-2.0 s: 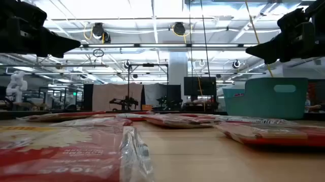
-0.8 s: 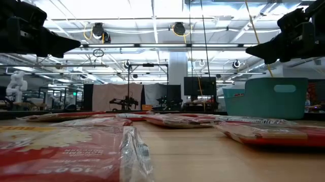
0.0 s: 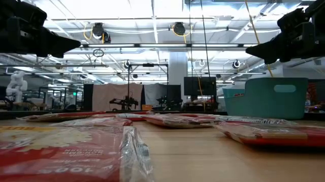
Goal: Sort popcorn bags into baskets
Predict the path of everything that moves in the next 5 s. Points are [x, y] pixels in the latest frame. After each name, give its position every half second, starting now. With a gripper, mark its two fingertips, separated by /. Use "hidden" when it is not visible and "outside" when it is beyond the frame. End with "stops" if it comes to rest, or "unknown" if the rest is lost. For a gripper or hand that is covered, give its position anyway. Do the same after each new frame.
robot's left gripper: [80, 45]/[80, 45] [80, 45]/[80, 45] [80, 45]/[80, 45] [80, 45]/[80, 45] [80, 43]/[80, 43] [81, 45]/[80, 45] [80, 26]/[80, 26] [87, 4]/[87, 3] [106, 24]/[105, 23] [115, 38]/[115, 38] [122, 45]/[121, 44]
robot's right gripper: [248, 57]/[248, 57] [248, 57]/[248, 57] [248, 57]/[248, 57] [247, 50]/[247, 50] [243, 20]/[243, 20] [218, 32]/[218, 32] [213, 57]/[213, 57] [220, 67]/[220, 67] [267, 74]/[261, 80] [299, 96]/[284, 99] [299, 123]/[276, 115]

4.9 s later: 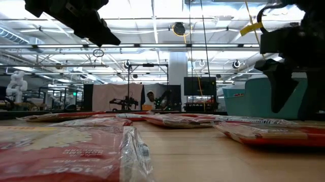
red popcorn bag: [249, 121] [249, 121] [235, 108] [219, 99] [207, 92] [198, 87] [162, 71] [136, 51] [134, 36] [138, 25] [150, 27]
robot's left gripper: [120, 44]/[120, 43] [123, 48]/[122, 47] [133, 30]/[132, 30] [166, 49]/[167, 52] [189, 72]/[193, 78] [194, 83]/[195, 84] [150, 70]/[150, 70] [131, 46]/[131, 46] [130, 26]/[130, 25] [135, 20]/[134, 18] [144, 24]/[143, 22]
robot's right gripper: [301, 117]/[277, 110] [286, 130]/[279, 128] [251, 92]/[251, 92] [219, 68]/[219, 68] [209, 65]/[209, 65] [202, 58]/[202, 58] [195, 40]/[197, 41] [178, 50]/[183, 54] [163, 54]/[169, 59] [158, 38]/[162, 47] [160, 42]/[160, 43]

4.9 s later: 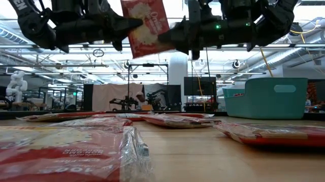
red popcorn bag: [147, 26] [164, 30] [197, 39] [224, 54] [238, 77] [243, 90] [254, 96] hidden hidden hidden hidden
teal plastic basket: [266, 99] [266, 99] [266, 99] [266, 99] [266, 99] [262, 99] [261, 99] stops
robot's left gripper: [143, 24]/[143, 23] [144, 28]/[143, 22] [144, 47]/[143, 41] [143, 50]/[143, 45] stops
robot's right gripper: [159, 40]/[161, 43] [181, 40]/[181, 41] [213, 35]/[213, 35] [234, 56]/[234, 56] [253, 76]/[254, 76] [255, 87]/[256, 87] [267, 89]/[268, 89] [262, 95]/[268, 96] [255, 88]/[263, 88] [218, 67]/[224, 70] [199, 81]/[199, 81]

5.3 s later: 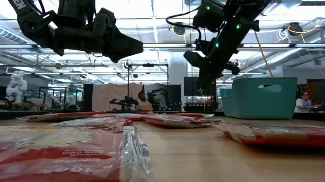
teal plastic basket: [259, 99] [258, 98] [258, 99] [261, 99] [262, 99] [263, 99] [266, 99] stops
robot's left gripper: [143, 50]/[143, 46] [143, 51]/[143, 47] [143, 49]/[143, 44] [143, 50]/[143, 45] [143, 52]/[143, 48] [143, 51]/[143, 47] [142, 55]/[142, 51] [142, 57]/[142, 53] [139, 71]/[142, 69] [121, 98]/[122, 99] [91, 102]/[95, 104]
robot's right gripper: [200, 87]/[200, 87] [210, 96]/[210, 96] [184, 78]/[184, 78] [193, 106]/[193, 106] [198, 107]/[198, 107] [195, 116]/[195, 116] [199, 114]/[199, 114] [190, 103]/[190, 103] [178, 96]/[178, 96] [165, 87]/[165, 87] [163, 82]/[163, 82]

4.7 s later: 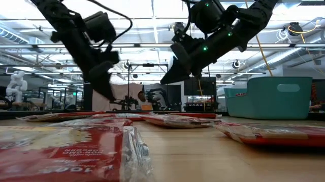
red popcorn bag: [62, 117] [62, 117] [62, 117] [62, 117] [69, 113] [92, 97] [126, 75] [154, 62] [168, 51] [170, 49] [179, 52]
robot's left gripper: [107, 100]/[110, 100] [86, 98]/[89, 100] [58, 100]/[56, 103] [61, 108]/[60, 121] [55, 114]/[55, 115] [79, 87]/[78, 87] [105, 55]/[105, 55] [132, 35]/[131, 35] [137, 26]/[136, 27] [136, 33]/[136, 33] [128, 28]/[127, 40]
robot's right gripper: [163, 83]/[163, 83] [161, 83]/[161, 83] [160, 81]/[160, 81] [162, 84]/[162, 84] [159, 79]/[159, 79] [157, 74]/[157, 74] [157, 65]/[157, 67] [162, 44]/[159, 61] [172, 42]/[166, 62] [172, 45]/[169, 53] [176, 49]/[175, 51]

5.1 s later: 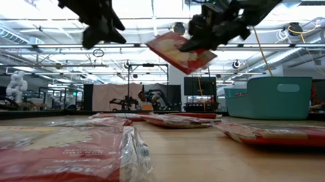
red popcorn bag: [181, 53] [224, 56] [245, 66] [250, 80] [253, 92] hidden hidden hidden hidden hidden hidden
red popcorn bag: [132, 114] [132, 114] [132, 114] [132, 114] [132, 114] [132, 114] [132, 114] [132, 114] [132, 114] [133, 108] [145, 86]
robot's left gripper: [124, 30]/[126, 42] [126, 63]/[129, 67] [138, 68]/[141, 69] [139, 68]/[141, 69] [140, 67]/[142, 68] [141, 67]/[142, 68] [124, 88]/[127, 90] [111, 98]/[114, 103] [108, 110]/[108, 119] [117, 109]/[117, 109] [131, 87]/[131, 87]
robot's right gripper: [183, 50]/[183, 51] [223, 56]/[224, 56] [244, 67]/[245, 67] [252, 84]/[253, 84] [254, 91]/[257, 92] [239, 76]/[244, 77] [205, 40]/[206, 44] [187, 56]/[189, 58] [183, 60]/[184, 62] [185, 60]/[189, 64] [176, 66]/[181, 71]

